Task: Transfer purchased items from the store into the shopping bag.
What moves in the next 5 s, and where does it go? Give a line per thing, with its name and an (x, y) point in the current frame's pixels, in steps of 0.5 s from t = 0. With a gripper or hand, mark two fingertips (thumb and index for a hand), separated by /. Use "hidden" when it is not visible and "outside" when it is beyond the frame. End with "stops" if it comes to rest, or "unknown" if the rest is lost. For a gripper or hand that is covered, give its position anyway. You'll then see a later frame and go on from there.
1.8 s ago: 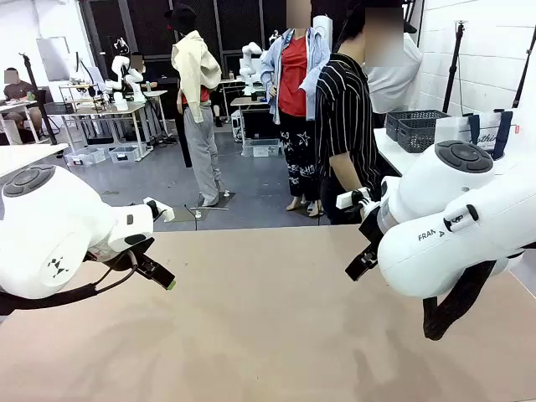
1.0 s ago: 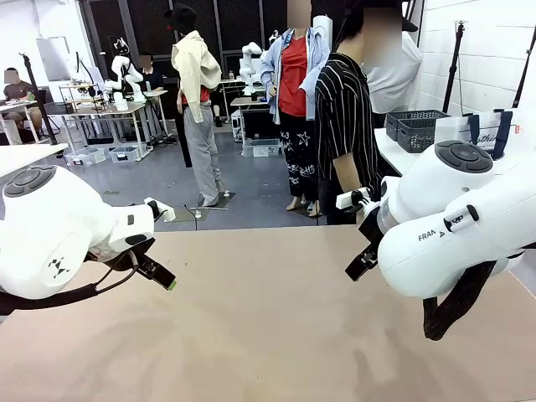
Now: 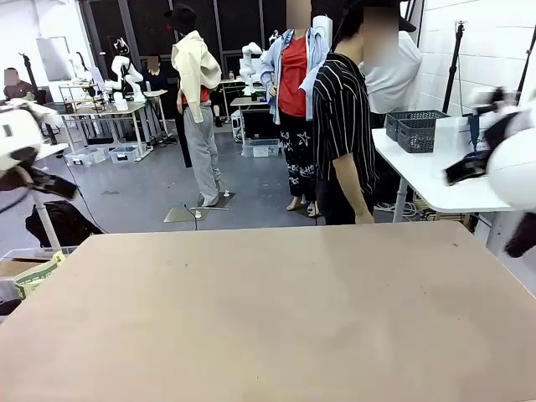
white shopping bag with navy handles: (484, 148) (484, 148) (484, 148) (468, 142) (441, 132) (414, 121) (373, 124) (323, 136) (273, 148) (266, 221) (270, 266)
left gripper: (73, 197)/(77, 193) (47, 207)/(50, 203) (20, 217)/(23, 213) (10, 221)/(13, 217) stops
right gripper: (448, 183)/(445, 178) (483, 196)/(480, 190) (518, 208)/(515, 203) (532, 213)/(529, 209) stops
hand on the left: (374, 230)/(369, 240) (401, 199)/(401, 206) (427, 167)/(434, 173) (423, 153)/(431, 156) (399, 149)/(407, 152) (375, 145)/(382, 147) (342, 150)/(346, 152) (303, 162)/(302, 165) (265, 173)/(259, 178) (276, 191)/(262, 194) (272, 214)/(264, 222)
hand on the right: outside outside outside outside outside (367, 198)/(372, 202) (364, 204)/(369, 209) (359, 215)/(364, 222) (353, 226)/(359, 234) (361, 225)/(366, 233) (355, 224)/(361, 233)

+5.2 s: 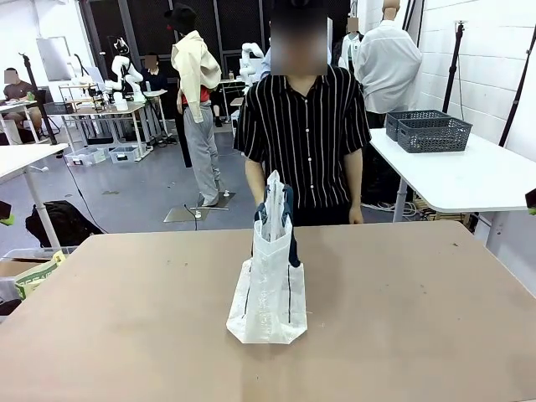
left gripper: (10, 221)/(13, 217) (11, 221)/(14, 217) (37, 213)/(39, 209) (98, 196)/(100, 193) (159, 179)/(161, 176) (206, 171)/(208, 168) (232, 176)/(234, 172) (258, 181)/(261, 177) (275, 190)/(277, 186) (286, 203)/(287, 199) (283, 209)/(285, 204)
right gripper: (532, 213)/(529, 209) (532, 213)/(529, 209) (509, 209)/(506, 205) (452, 199)/(449, 194) (394, 189)/(392, 184) (349, 188)/(347, 183) (322, 200)/(319, 196) (294, 213)/(292, 209) (281, 218)/(279, 214) stops
hand on the left: (270, 223)/(264, 232) (260, 231)/(255, 240) outside outside outside (307, 234)/(301, 244) outside outside outside outside outside
hand on the right: (350, 224)/(356, 234) (343, 228)/(348, 237) (340, 227)/(345, 235) (336, 213)/(340, 220) (332, 200)/(335, 206) (329, 192)/(332, 198) outside outside outside outside outside

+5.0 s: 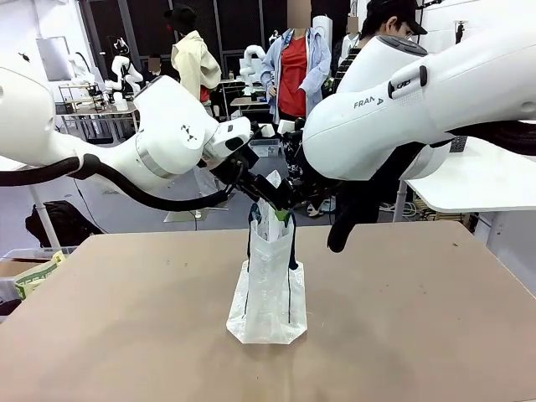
white shopping bag with navy handles: (270, 266) (273, 265) (279, 258) (270, 254) (257, 250) (244, 246) (246, 255) stops
dark gray plastic basket: (432, 135) (416, 138) hidden hidden hidden (348, 184) (360, 196) (360, 210) (355, 231) (359, 245) (360, 250)
brown notebook: hidden hidden hidden hidden hidden hidden hidden (360, 209) (353, 230) (356, 246) (358, 253)
glue bottle with blue cap: hidden hidden hidden hidden hidden hidden hidden hidden (323, 222) (326, 233) (327, 238)
small yellowish tape roll: hidden hidden hidden hidden hidden hidden hidden hidden (360, 214) (361, 230) (362, 237)
left gripper: (283, 209)/(285, 204) (276, 208)/(277, 203) (265, 206)/(267, 202) (238, 207)/(241, 203) (208, 208)/(210, 204) (177, 209)/(179, 205) (191, 214)/(194, 210) stops
right gripper: (280, 219)/(277, 214) (285, 221)/(282, 217) (298, 217)/(296, 213) (300, 216)/(298, 211) (300, 215)/(298, 211) (300, 214)/(297, 210) (289, 218)/(287, 214) stops
hand on the left: outside outside outside outside outside (317, 153)/(317, 165) outside outside (312, 199)/(307, 209) outside outside
hand on the right: outside outside outside outside outside outside outside outside (378, 191)/(385, 200) (382, 203)/(391, 210) (384, 208)/(393, 214)

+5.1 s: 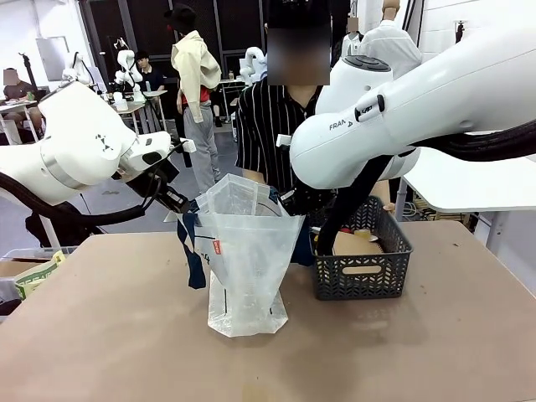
brown notebook: (358, 253) (358, 253) (358, 253) (359, 252) (362, 245) (344, 204) (283, 141) (253, 141) (246, 206) (245, 252) (241, 266)
hand on the left: outside outside outside outside (353, 223)/(344, 237) (333, 184)/(328, 192) (277, 124)/(272, 134) (256, 117)/(245, 124) (252, 173)/(238, 184) (250, 222)/(237, 231) (241, 239)/(227, 247)

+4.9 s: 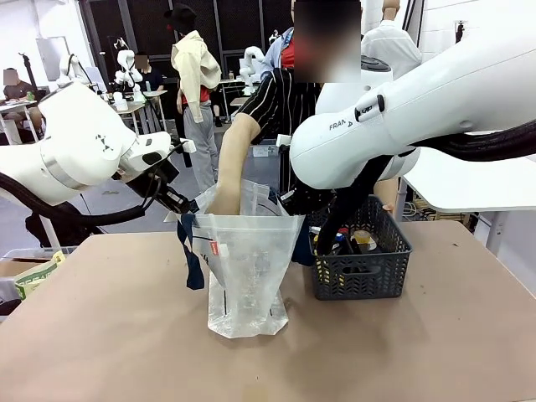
brown notebook: (240, 263) (245, 277) stops
bundle of yellow and black pens: (344, 260) (344, 260) (344, 260) (344, 260) (344, 260) (344, 260) (347, 259) (343, 235) (304, 193) (265, 152) (248, 229)
hand on the left: (240, 234)/(225, 242) (248, 257)/(234, 266) (255, 253)/(245, 266) (273, 165)/(264, 173) (324, 212)/(311, 222) (365, 250)/(345, 260) (361, 246)/(343, 260) (345, 228)/(335, 238) (309, 183)/(297, 198) (274, 139)/(260, 157) (260, 209)/(240, 223)

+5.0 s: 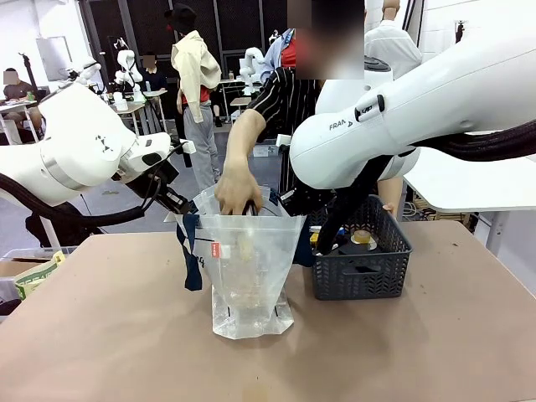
bundle of yellow and black pens: (248, 229) (245, 281) (244, 285) stops
glue bottle with blue cap: (327, 234) (327, 234) (327, 234) (327, 236) (333, 229) (329, 212) (281, 165) (248, 209) (244, 259) (243, 266) (243, 266)
hand on the left: (260, 209)/(240, 223) (264, 203)/(244, 219) (306, 171)/(297, 182) (339, 224)/(330, 234) (346, 234)/(337, 243) (337, 219)/(327, 227) (286, 168)/(273, 175) (256, 191)/(237, 205) (274, 203)/(253, 215) (313, 191)/(304, 200) (348, 234)/(338, 244)

